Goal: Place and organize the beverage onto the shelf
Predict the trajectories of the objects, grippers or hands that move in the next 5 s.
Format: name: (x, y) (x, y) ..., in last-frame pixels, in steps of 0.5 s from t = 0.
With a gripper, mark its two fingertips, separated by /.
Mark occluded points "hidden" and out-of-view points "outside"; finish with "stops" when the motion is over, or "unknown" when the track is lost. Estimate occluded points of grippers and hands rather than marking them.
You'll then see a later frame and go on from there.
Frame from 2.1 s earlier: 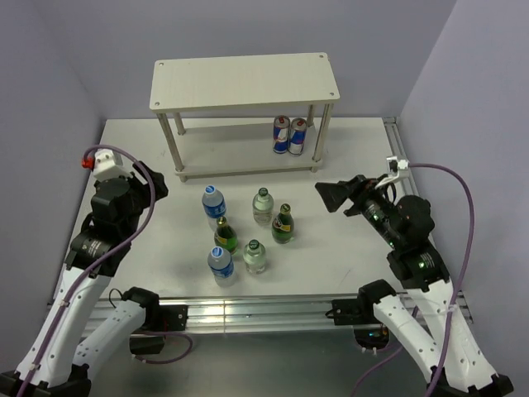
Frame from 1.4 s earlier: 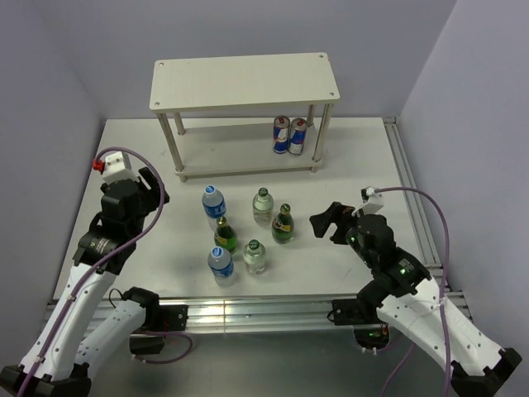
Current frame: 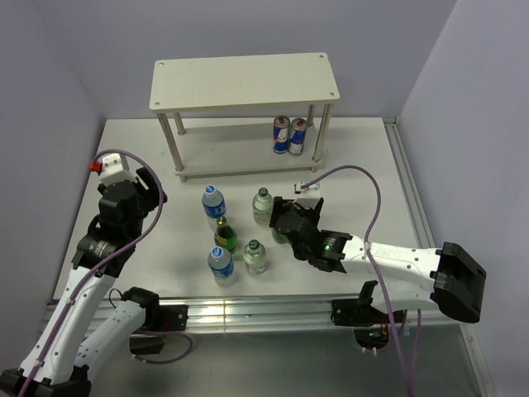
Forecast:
green glass bottle: (283, 226) (284, 223) (288, 204) (289, 130) (297, 70) (313, 59) (309, 58) (305, 57) (304, 55) (304, 55) (305, 63)
robot's left gripper: (135, 190)/(158, 182) (135, 190)/(157, 181) (133, 190)/(155, 181) (127, 190)/(154, 179) (126, 191)/(154, 179) stops
robot's right gripper: (276, 205)/(302, 206) (287, 200)/(296, 201) (288, 189)/(298, 189) (293, 102)/(306, 104) (298, 44)/(312, 45) (320, 23)/(333, 25) (308, 28)/(320, 30) (311, 25)/(323, 28) (308, 23)/(320, 25) (309, 22)/(320, 25) (305, 28)/(317, 30)

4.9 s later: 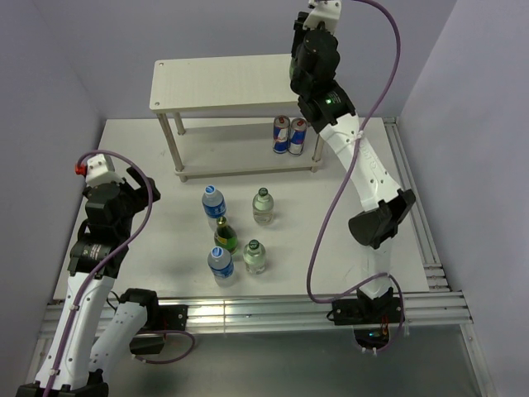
green glass bottle: (304, 57) (314, 101) (323, 145) (314, 181) (300, 208) (291, 222) (291, 221) (290, 221) (288, 220) (285, 217) (285, 214)
robot's right gripper: (306, 26)/(318, 28) (304, 30)/(317, 31) (331, 106)/(344, 109) (308, 196)/(318, 196) (298, 199)/(308, 200) (292, 197)/(302, 198) (283, 197)/(300, 199) (281, 205)/(310, 207) (269, 223)/(297, 222) (270, 220)/(296, 221) (274, 213)/(300, 215)

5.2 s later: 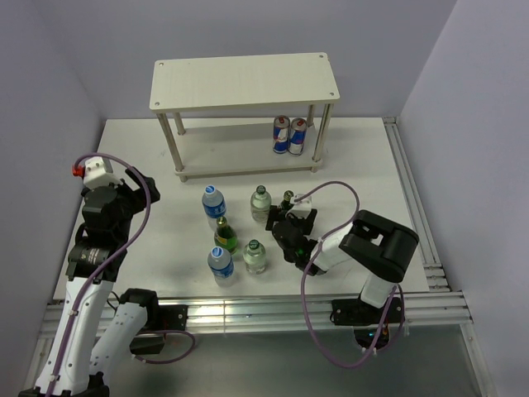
green glass bottle: (286, 213) (288, 208) (292, 198) (302, 134) (303, 75) (308, 59) stops
robot's left gripper: (124, 191)/(151, 179) (124, 191)/(152, 179) (125, 191)/(152, 179) (123, 192)/(153, 179) (121, 192)/(150, 179) (120, 192)/(149, 179) (119, 192)/(148, 179) (118, 192)/(148, 179) (117, 192)/(146, 178) (115, 192)/(144, 178) (138, 196)/(165, 188)
robot's right gripper: (273, 210)/(299, 213) (277, 206)/(298, 208) (283, 202)/(305, 204) (283, 139)/(311, 144) (284, 74)/(312, 79) (298, 68)/(324, 72) (300, 66)/(325, 71) (298, 59)/(327, 67) (297, 64)/(328, 71) (294, 71)/(328, 76) (290, 166)/(322, 165)

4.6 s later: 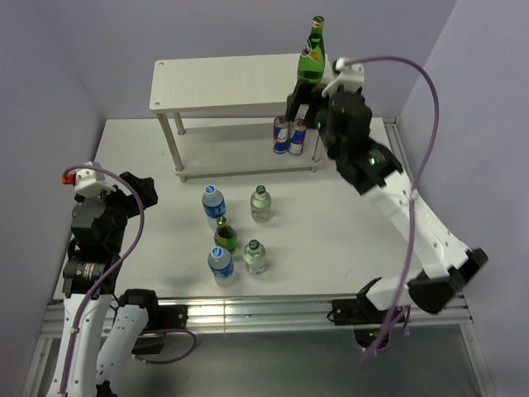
blue-labeled plastic bottle: (222, 266) (222, 266) (222, 266) (222, 266) (222, 266) (222, 266) (222, 266) (222, 264) (224, 247) (192, 151) (170, 68)
robot's left gripper: (122, 190)/(151, 179) (138, 195)/(166, 187) (166, 199)/(200, 192) (211, 245)/(245, 246) (209, 257)/(242, 258) (200, 269)/(232, 270) (207, 266)/(238, 266) (211, 256)/(225, 254) (224, 243)/(244, 240) (195, 158)/(220, 157) (157, 48)/(183, 44)
robot's right gripper: (289, 98)/(324, 101) (286, 176)/(317, 175) (295, 185)/(326, 184) (301, 198)/(332, 197) (304, 202)/(334, 201) (303, 205)/(333, 204) (301, 209)/(331, 207) (299, 210)/(329, 208) (298, 209)/(328, 207) (299, 207)/(329, 205) (303, 207)/(332, 207)

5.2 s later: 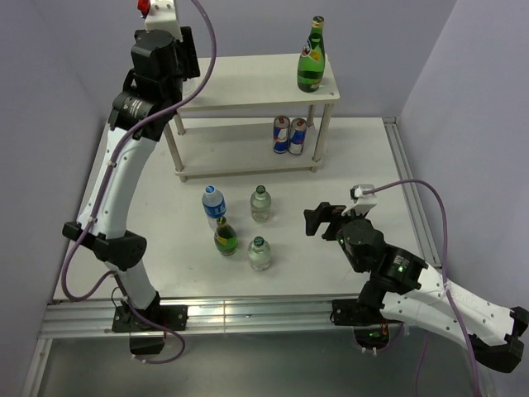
robot's left gripper: (163, 53)/(187, 51) (156, 65)/(177, 62) (160, 60)/(181, 57) (156, 59)/(190, 55) (151, 76)/(189, 72) (167, 167)/(201, 169) (181, 196)/(211, 201) (184, 204)/(213, 208) (190, 209)/(218, 213) (193, 207)/(222, 210) (195, 205)/(224, 208)

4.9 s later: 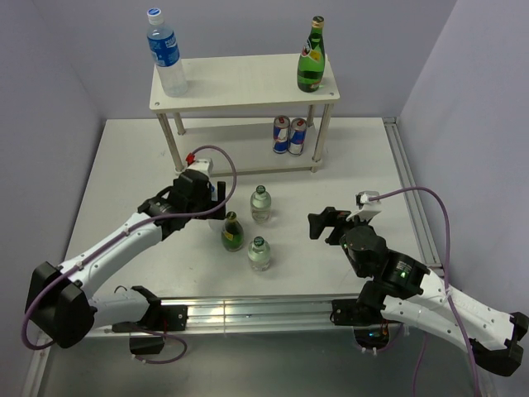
blue-labeled plastic bottle: (214, 207) (214, 207) (213, 206) (204, 201) (202, 132) (199, 94) (193, 72) (198, 63) (199, 68) (205, 88) (214, 130)
robot's left gripper: (195, 206)/(223, 208) (195, 204)/(223, 206) (205, 201)/(220, 201) (196, 203)/(213, 203) (193, 134)/(212, 134) (192, 98)/(214, 98) (185, 76)/(208, 76) (192, 69)/(214, 69) (192, 68)/(213, 68) (199, 92)/(219, 93) (200, 135)/(219, 137)
robot's right gripper: (310, 215)/(337, 216) (310, 216)/(338, 217) (310, 215)/(338, 217) (310, 216)/(338, 217) (310, 216)/(337, 217) (309, 216)/(337, 217) (309, 216)/(337, 217) (308, 217)/(336, 218) (288, 189)/(317, 185) (250, 158)/(282, 144) (223, 171)/(255, 148)

